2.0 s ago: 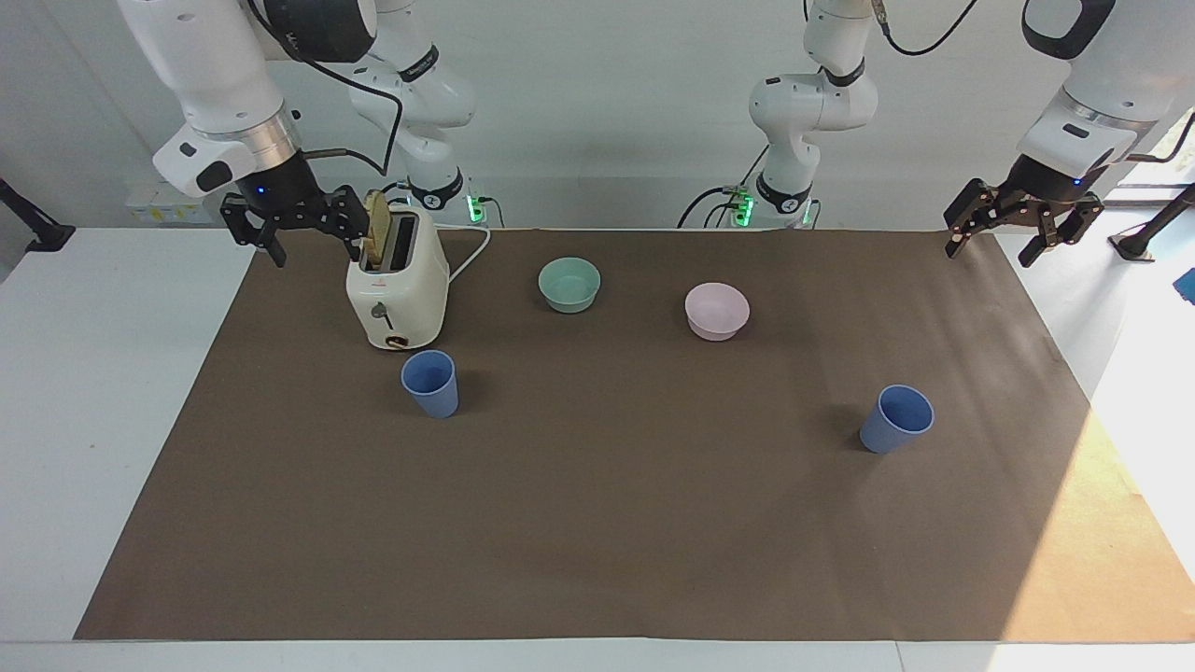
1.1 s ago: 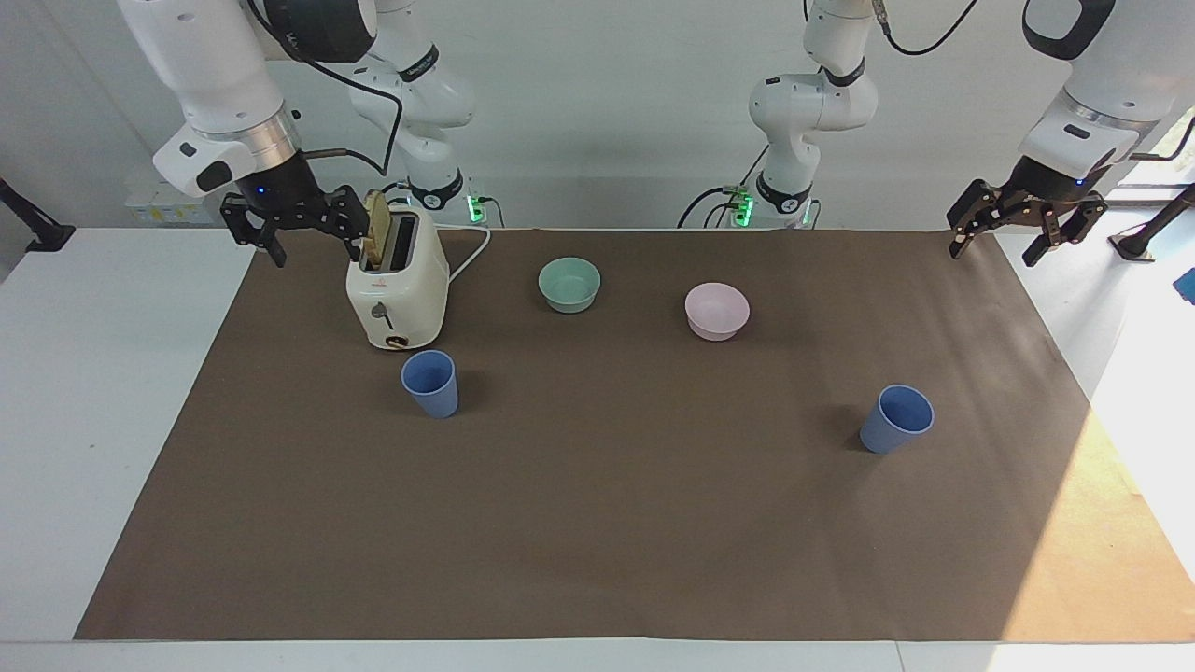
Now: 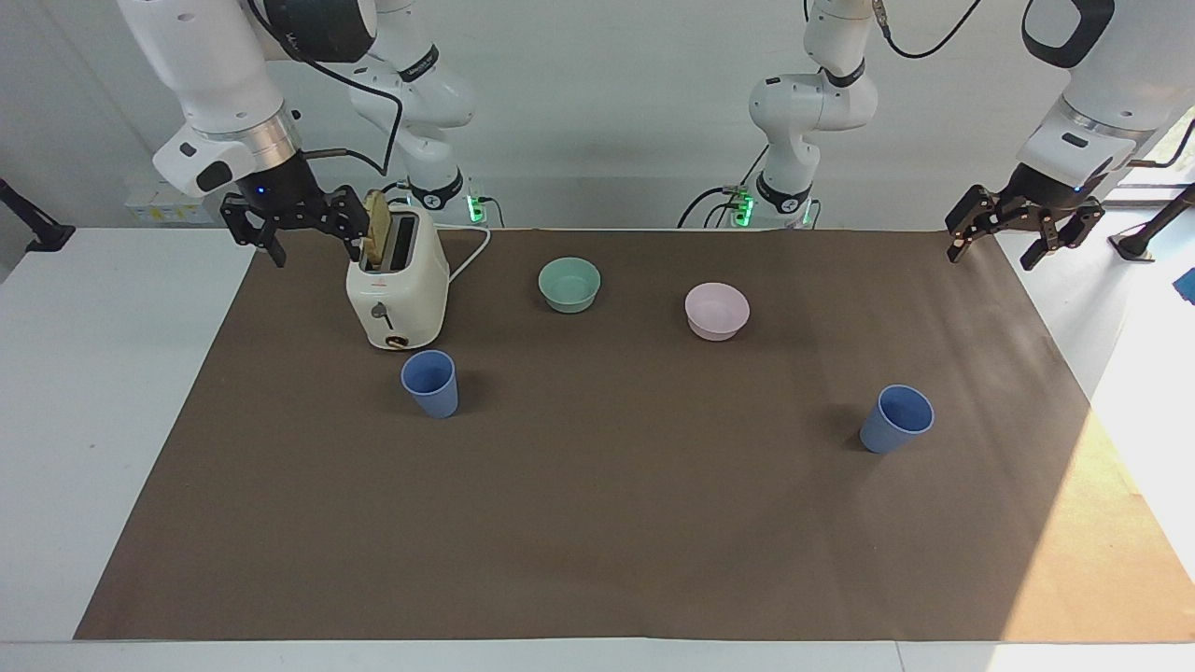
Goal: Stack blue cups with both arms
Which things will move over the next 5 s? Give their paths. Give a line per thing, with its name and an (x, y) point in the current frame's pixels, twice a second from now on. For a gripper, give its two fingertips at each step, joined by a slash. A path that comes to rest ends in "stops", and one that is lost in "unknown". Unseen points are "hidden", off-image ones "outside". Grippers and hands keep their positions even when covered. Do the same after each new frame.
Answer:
blue plastic cup: (896, 418) (896, 418) (896, 418) (896, 418) (896, 418) (896, 418) (896, 418) (896, 418) (894, 417) (849, 410) (750, 391)
robot's left gripper: (955, 259)/(1024, 265) (955, 259)/(1024, 265) (955, 259)/(1024, 265) (957, 259)/(1025, 265) (957, 277)/(1025, 283) (952, 343)/(1017, 346) (940, 390)/(1001, 393) (908, 408)/(963, 411) (915, 414)/(933, 415) (885, 405)/(887, 405) (770, 390)/(772, 390)

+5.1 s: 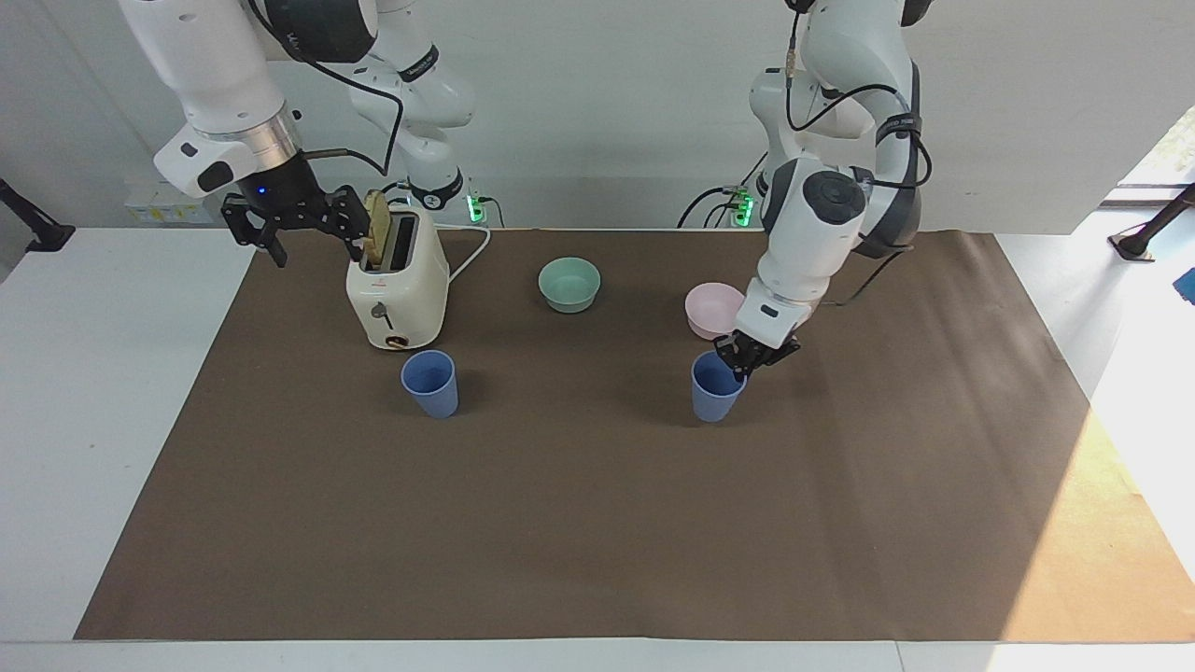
blue plastic cup: (717, 385) (694, 355) (665, 360) (665, 376) stops
blue plastic cup: (429, 383) (429, 383) (429, 383) (429, 383) (429, 383) (429, 383) (429, 383) (430, 383) (432, 383) (438, 386) (495, 364)
robot's left gripper: (740, 380)/(742, 380) (714, 349)/(717, 349) (683, 352)/(686, 352) (673, 359)/(690, 358) (670, 346)/(718, 343) (781, 326)/(838, 327) (886, 328)/(949, 334) (942, 309)/(1010, 313) (975, 296)/(1045, 301) stops
robot's right gripper: (285, 262)/(354, 257) (286, 262)/(354, 257) (286, 262)/(355, 257) (286, 262)/(355, 257) (304, 299)/(370, 293) (352, 360)/(411, 353) (373, 378)/(428, 371) (376, 383)/(427, 377) (399, 384)/(410, 383) (410, 383)/(413, 382) (444, 363)/(447, 363)

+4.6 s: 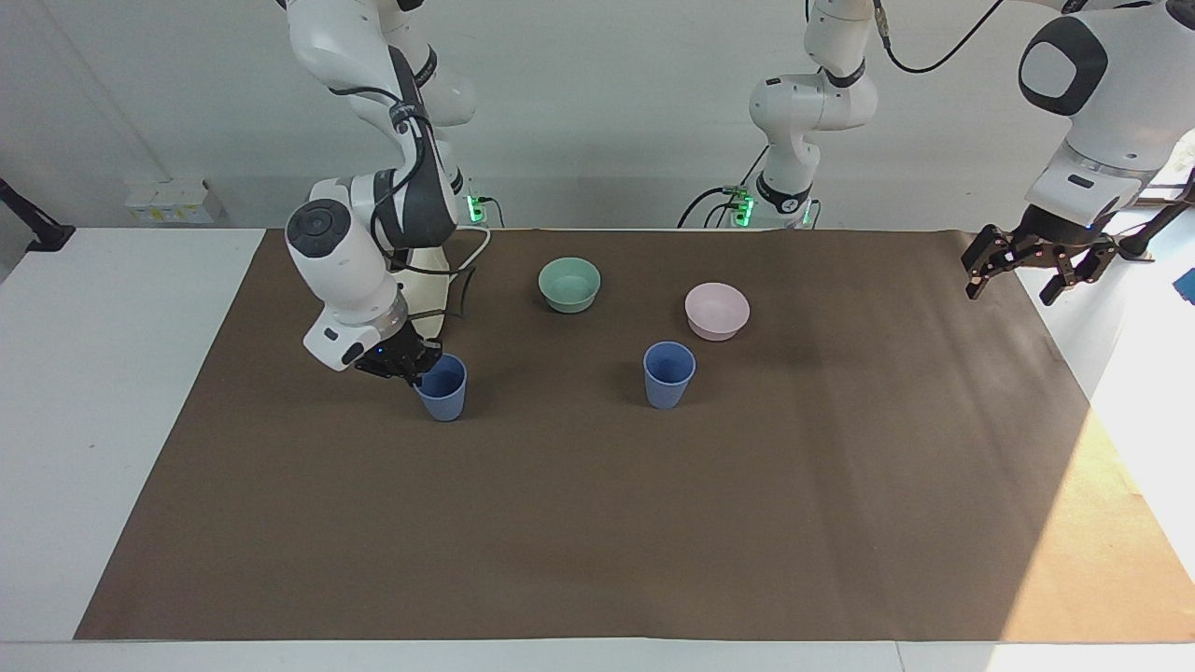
blue plastic cup: (441, 386) (508, 358) (579, 331) (641, 313) (664, 320) (668, 338) (666, 355) (668, 368) stops
robot's left gripper: (974, 296)/(1044, 301) (974, 296)/(1044, 300) (972, 296)/(1042, 301) (972, 296)/(1041, 301) (971, 296)/(1041, 301) (970, 295)/(1039, 300) (969, 295)/(1038, 300) (969, 295)/(1038, 300) (968, 295)/(1037, 300) (967, 289)/(1035, 292) (962, 259)/(1030, 262)
robot's right gripper: (415, 382)/(418, 381) (456, 357)/(458, 357) (557, 319)/(560, 319) (617, 300)/(620, 299) (641, 316)/(644, 315) (639, 331)/(642, 330) (625, 338)/(654, 331) (546, 348)/(605, 337) (411, 314)/(478, 306) (353, 250)/(424, 249) (322, 245)/(390, 246)

